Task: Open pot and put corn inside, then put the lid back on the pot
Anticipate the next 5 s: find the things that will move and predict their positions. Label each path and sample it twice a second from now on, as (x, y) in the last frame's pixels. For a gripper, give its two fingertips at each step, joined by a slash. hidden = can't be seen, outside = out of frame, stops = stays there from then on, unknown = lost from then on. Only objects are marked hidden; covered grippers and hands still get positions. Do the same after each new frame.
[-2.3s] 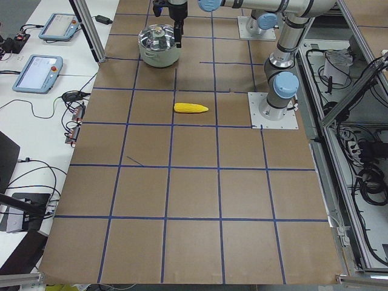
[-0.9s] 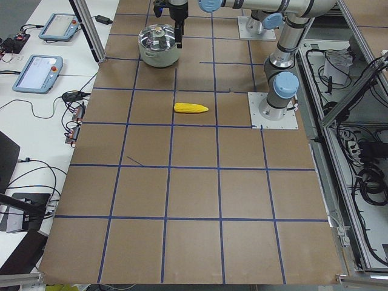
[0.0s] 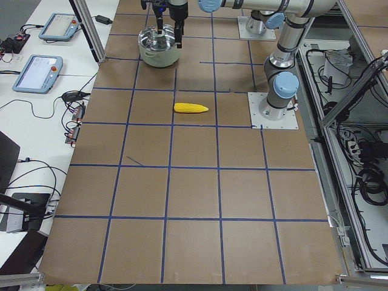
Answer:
robot's left gripper: (180, 48)/(182, 36) (180, 48)/(182, 36) (180, 48)/(182, 36) (180, 49)/(182, 36) (180, 48)/(182, 36) (179, 49)/(181, 37) (179, 50)/(181, 38) (180, 51)/(181, 38) (179, 51)/(181, 39) (176, 70)/(178, 57) (182, 97)/(185, 84)
robot's right gripper: (160, 34)/(159, 26) (160, 36)/(159, 28) (161, 37)/(160, 29) (161, 37)/(160, 31) (161, 37)/(160, 31) (159, 36)/(158, 28) (157, 36)/(157, 28) (157, 35)/(156, 30) (157, 26)/(157, 21) outside outside

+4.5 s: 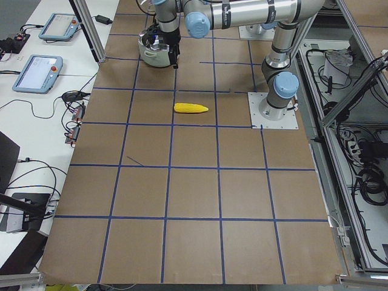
yellow corn cob: (190, 108) (190, 108) (190, 108) (186, 99) (180, 87) (173, 74) (165, 55) (158, 35) (159, 37) (159, 40) (159, 44)
robot's left gripper: (177, 68)/(178, 55) (181, 96)/(184, 82) (186, 111)/(188, 98) (186, 117)/(188, 106) (183, 109)/(184, 103) (171, 82)/(172, 78) (158, 50)/(158, 46) (154, 38)/(154, 34) (155, 41)/(156, 35) (152, 46)/(155, 35) (171, 57)/(175, 44)

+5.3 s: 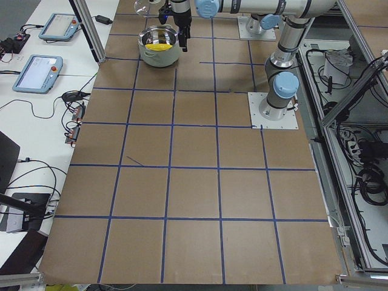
glass pot lid: (155, 5) (158, 23) (158, 29) (158, 32) (158, 36) stops
robot's right gripper: (152, 1)/outside (155, 20)/(156, 15) (157, 30)/(157, 25) (156, 32)/(157, 27) (155, 34)/(156, 29) (155, 36)/(156, 31) (157, 36)/(158, 31) (156, 37)/(157, 32) (151, 32)/(153, 24) (148, 23)/(150, 14) outside

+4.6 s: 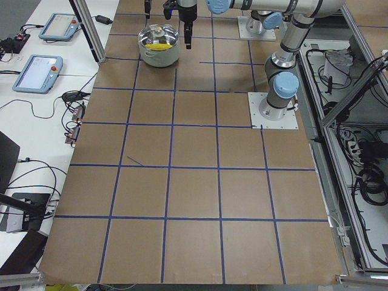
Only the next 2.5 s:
robot's right gripper: (148, 19)/(150, 11) outside outside outside outside outside

